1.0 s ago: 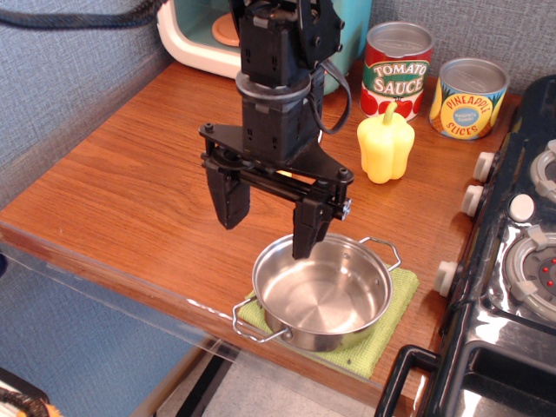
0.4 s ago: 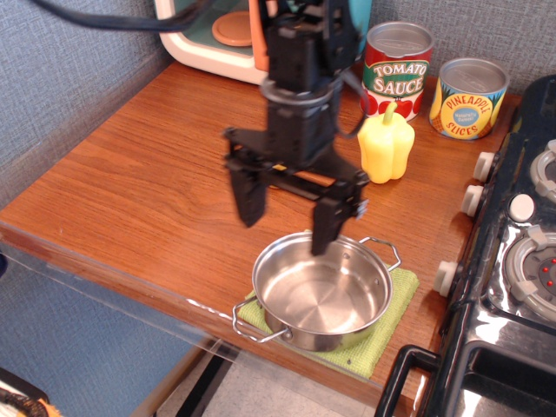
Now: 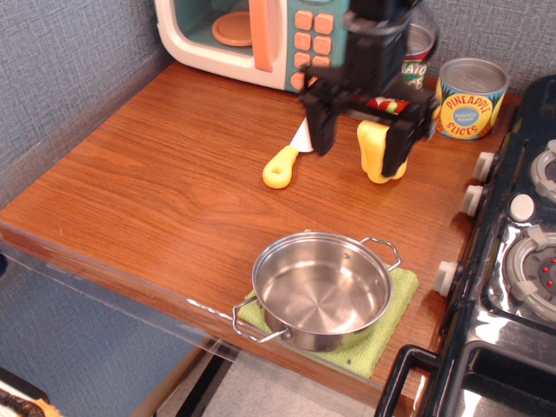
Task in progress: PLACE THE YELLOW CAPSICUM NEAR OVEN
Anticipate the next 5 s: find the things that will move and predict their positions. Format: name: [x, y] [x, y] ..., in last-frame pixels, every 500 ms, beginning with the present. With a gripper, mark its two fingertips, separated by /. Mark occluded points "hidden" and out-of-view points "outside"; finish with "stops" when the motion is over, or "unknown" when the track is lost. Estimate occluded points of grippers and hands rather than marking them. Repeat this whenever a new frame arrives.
yellow toy capsicum: [386, 146] [386, 146] [386, 146] [385, 146] [383, 147] [328, 112] [215, 88] [193, 94] [171, 101] stops
black robot gripper: [321, 155]/[388, 176] [356, 109]/[422, 127] [353, 109]/[416, 124] [369, 119]/[405, 129] [379, 123]/[394, 126] [320, 83]/[337, 84] [204, 62]/[219, 63] [182, 69]/[196, 71] [161, 76]/[174, 78] [151, 56]/[180, 60] [135, 23]/[191, 29]

